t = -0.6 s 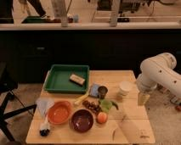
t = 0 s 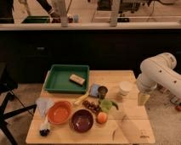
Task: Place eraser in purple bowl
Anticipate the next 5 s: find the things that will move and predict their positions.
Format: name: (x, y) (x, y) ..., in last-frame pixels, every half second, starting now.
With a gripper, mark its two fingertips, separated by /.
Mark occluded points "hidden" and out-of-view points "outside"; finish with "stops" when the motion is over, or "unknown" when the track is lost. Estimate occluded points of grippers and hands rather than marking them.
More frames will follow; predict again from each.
robot's right gripper: (140, 105)/(134, 84) (140, 105)/(134, 84) (140, 105)/(134, 84) (134, 105)/(127, 84) (129, 105)/(123, 84) (124, 106)/(118, 85) (121, 105)/(114, 85) (115, 105)/(108, 85) (111, 104)/(104, 85) (107, 104)/(99, 85) (103, 103)/(95, 85)

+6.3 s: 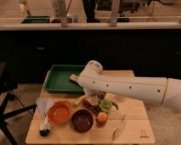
robot's right gripper: (93, 104)/(86, 89) (92, 101)/(87, 89) (88, 97)/(82, 79) (82, 92)/(77, 74) (78, 86)/(75, 69) (75, 86)/(75, 69) (73, 83)/(76, 68) (74, 83)/(79, 69) (76, 86)/(80, 73) (76, 86)/(80, 76) (77, 84)/(79, 79)

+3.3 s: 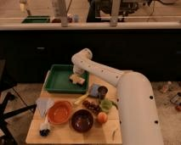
robot's right gripper: (74, 82)/(78, 68) (75, 84)/(80, 71) (76, 87)/(80, 75) (77, 84)/(79, 77) (77, 82)/(78, 80) (77, 80)/(78, 79) (77, 79)/(78, 78) (78, 77)/(78, 76) stops

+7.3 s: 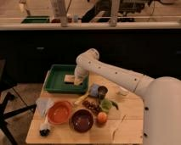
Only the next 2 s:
wooden-backed eraser: (72, 80) (76, 86) (77, 84) (76, 83) (76, 82)
robot's right gripper: (74, 86)/(75, 75) (75, 86)/(75, 80) (75, 86)/(76, 77) (74, 81)/(75, 76) (75, 80)/(74, 79)

